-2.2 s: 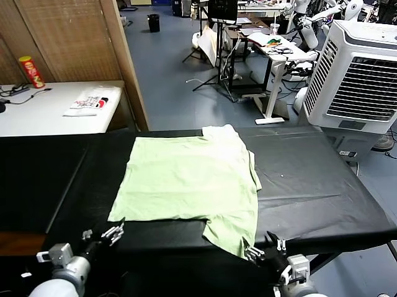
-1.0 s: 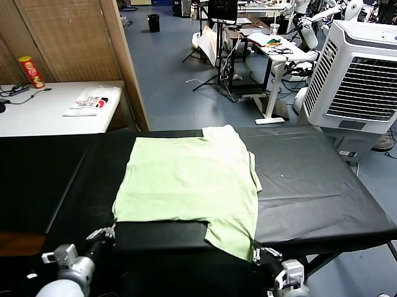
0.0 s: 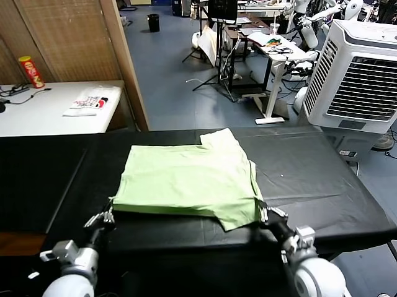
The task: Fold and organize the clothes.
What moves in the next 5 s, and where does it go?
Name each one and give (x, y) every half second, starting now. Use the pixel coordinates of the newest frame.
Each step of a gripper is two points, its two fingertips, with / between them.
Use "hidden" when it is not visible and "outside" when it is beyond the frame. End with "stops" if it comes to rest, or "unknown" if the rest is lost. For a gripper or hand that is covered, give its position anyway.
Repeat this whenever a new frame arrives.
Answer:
light green shirt: (192, 178) (191, 174) (190, 172) (190, 173) (190, 173) (189, 183) (188, 193) (187, 200) stops
robot's left gripper: (114, 198)/(116, 198) (117, 191)/(119, 190) (108, 189)/(125, 187) (105, 203)/(128, 199) (116, 204)/(121, 203) (112, 216)/(114, 216) (102, 233)/(109, 232) (84, 220)/(111, 218) (107, 182)/(129, 180) (118, 171)/(138, 169) (119, 168)/(137, 165)
robot's right gripper: (256, 187)/(254, 187) (250, 174)/(248, 174) (267, 177)/(246, 183) (256, 196)/(243, 201) (253, 201)/(251, 201) (261, 216)/(260, 217) (265, 230)/(251, 236) (279, 197)/(255, 205) (264, 156)/(244, 160) (247, 147)/(228, 151) (236, 150)/(226, 151)

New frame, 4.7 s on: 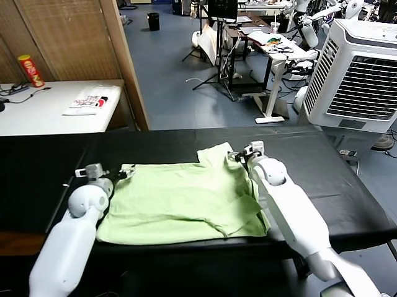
light green shirt: (187, 200) (187, 200) (187, 201) (187, 201) (187, 201) (186, 206) (185, 212) (184, 215) stops
robot's left gripper: (117, 168)/(137, 165) (124, 167)/(135, 166) (129, 167)/(131, 167) (127, 165)/(129, 165) (119, 169)/(120, 169) (112, 187)/(114, 187) (113, 209)/(115, 209) (111, 212)/(113, 213) (101, 206)/(122, 206) (107, 199)/(129, 196) (115, 199)/(122, 198)
robot's right gripper: (243, 148)/(225, 151) (232, 152)/(229, 152) (232, 146)/(230, 146) (237, 145)/(235, 145) (247, 155)/(245, 156) (253, 182)/(251, 182) (253, 201)/(251, 202) (253, 206)/(249, 208) (269, 185)/(247, 192) (255, 175)/(235, 179) (242, 179)/(236, 180)

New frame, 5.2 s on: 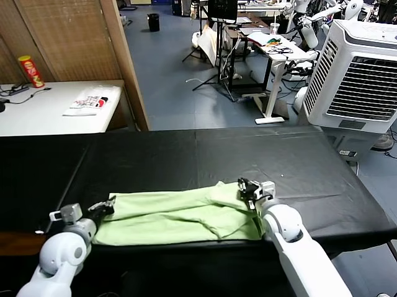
light green shirt: (181, 215) (181, 215) (181, 215) (181, 215) (182, 215) (159, 213) (121, 210) (135, 209) (150, 208) (158, 208) (158, 209)
robot's left gripper: (116, 197)/(118, 197) (110, 193)/(117, 192) (95, 203)/(117, 199) (100, 213)/(116, 209) (110, 213)/(114, 213) (84, 202)/(87, 202) (49, 202)/(52, 202) (121, 196)/(124, 195) (163, 194)/(166, 193) (174, 194)/(178, 193) (161, 193)/(181, 187)
robot's right gripper: (241, 180)/(239, 180) (249, 183)/(235, 185) (256, 183)/(234, 187) (255, 182)/(233, 187) (254, 183)/(233, 188) (255, 183)/(234, 188) (258, 184)/(236, 189) (267, 188)/(245, 193) (267, 192)/(244, 196) (259, 193)/(237, 197) (231, 189)/(209, 197)

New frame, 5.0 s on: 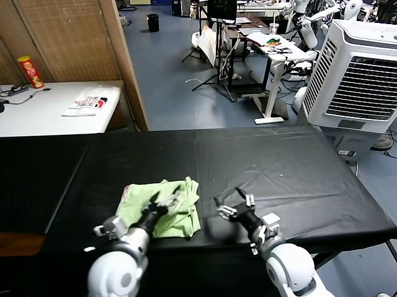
light green shirt: (158, 209) (156, 209) (161, 210) (165, 210) (165, 210) (166, 210) (159, 207) (133, 201) (97, 194) (92, 191) (115, 192)
robot's left gripper: (161, 193)/(181, 187) (101, 192)/(125, 186) (101, 194)/(124, 187) (111, 206)/(130, 196) (118, 213)/(134, 201) (125, 212)/(135, 205) (132, 207)/(133, 206) (100, 188)/(102, 187) (65, 171)/(68, 171) (74, 164)/(77, 165) (135, 172)/(137, 172)
robot's right gripper: (231, 189)/(209, 197) (190, 196)/(171, 213) (214, 196)/(195, 211) (220, 197)/(198, 210) (217, 198)/(194, 211) (216, 198)/(193, 211) (217, 197)/(195, 210) (220, 196)/(198, 208) (222, 197)/(199, 208) (224, 201)/(201, 211) (236, 205)/(213, 214)

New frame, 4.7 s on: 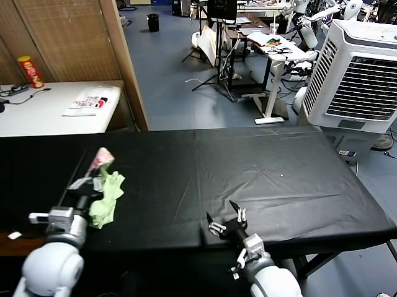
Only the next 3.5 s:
light green shirt: (97, 191) (127, 192) (142, 198) (142, 198) (148, 199) (174, 201) (195, 202) (195, 202)
robot's left gripper: (97, 167)/(100, 167) (156, 176)/(158, 176) (170, 182)/(195, 182) (137, 180)/(163, 180) (124, 180)/(151, 179) (124, 182)/(150, 181) (127, 185)/(152, 183) (118, 194)/(145, 193)
robot's right gripper: (228, 202)/(205, 212) (238, 205)/(215, 214) (234, 206)/(211, 214) (199, 203)/(178, 206) (180, 202)/(174, 202) (200, 203)/(198, 203) (241, 192)/(229, 196) (265, 197)/(240, 205)

